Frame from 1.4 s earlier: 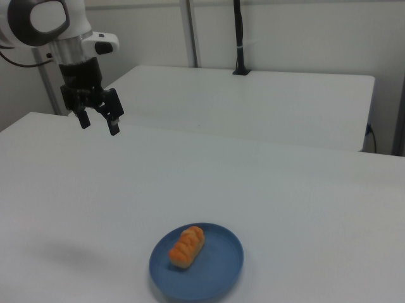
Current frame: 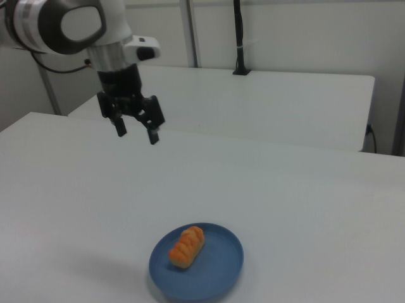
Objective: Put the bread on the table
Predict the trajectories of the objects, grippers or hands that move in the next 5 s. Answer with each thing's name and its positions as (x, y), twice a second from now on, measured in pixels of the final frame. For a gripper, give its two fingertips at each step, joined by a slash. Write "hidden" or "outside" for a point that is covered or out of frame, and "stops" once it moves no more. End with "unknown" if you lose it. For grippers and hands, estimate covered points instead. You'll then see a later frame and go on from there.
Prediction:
golden bread roll: (187, 247) (187, 247) (187, 247) (187, 247) (187, 247) (187, 247) (187, 247) (189, 248) (187, 236) (177, 199) (183, 178)
gripper: (155, 143)/(125, 136) (181, 165)/(149, 157) (195, 208)/(164, 198) (200, 238)/(170, 227) (201, 253)/(172, 242) (202, 257)/(175, 246) (200, 259)/(177, 250) (193, 257)/(185, 254) (191, 252)/(185, 250) (178, 209)/(172, 207) (173, 182)/(167, 180)

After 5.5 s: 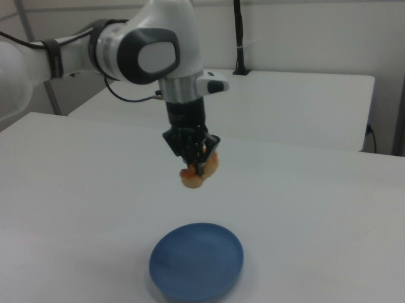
golden bread roll: (199, 167) (223, 167) (234, 175) (242, 184) (241, 186) (239, 188) stops
gripper: (200, 176)/(194, 175) (228, 175)/(221, 175) (243, 181)/(237, 181) (245, 190)/(240, 189) (243, 191)/(234, 190) (247, 194)/(229, 192) (247, 185)/(220, 182) (234, 166)/(207, 162) (184, 145)/(157, 141) (133, 135)/(106, 131) (115, 137)/(86, 132)

